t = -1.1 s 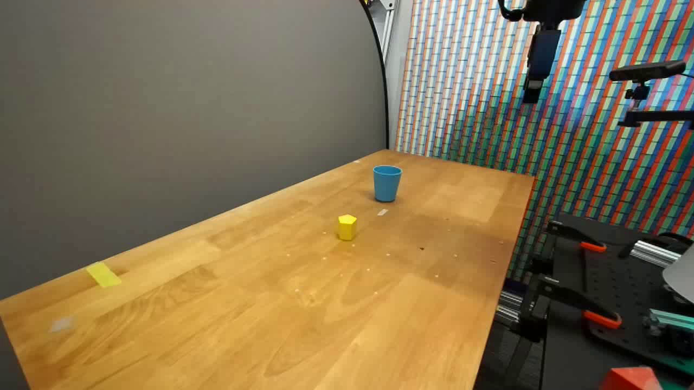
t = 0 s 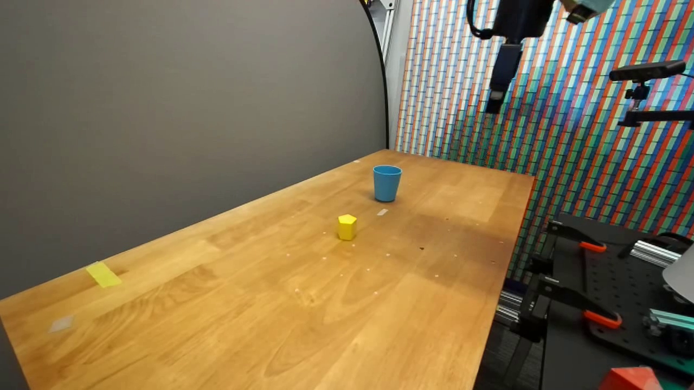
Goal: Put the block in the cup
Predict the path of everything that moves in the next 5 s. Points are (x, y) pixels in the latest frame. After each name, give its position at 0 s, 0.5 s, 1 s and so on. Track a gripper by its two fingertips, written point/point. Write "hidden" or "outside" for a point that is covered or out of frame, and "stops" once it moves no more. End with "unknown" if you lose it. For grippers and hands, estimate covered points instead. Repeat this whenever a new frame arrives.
yellow block: (347, 227) (347, 227) (347, 227) (347, 227) (347, 227) (369, 207) (381, 160) (392, 148) (393, 162) (391, 168) hidden
gripper: (494, 105)/(489, 115) (425, 139)/(417, 146) (367, 173)/(357, 182) (355, 212)/(344, 225) (350, 226)/(342, 236) (375, 210)/(366, 218) (386, 157)/(375, 162) (400, 151)/(389, 155) (399, 166)/(388, 170) (399, 161)/(381, 169) (400, 123)/(380, 131)

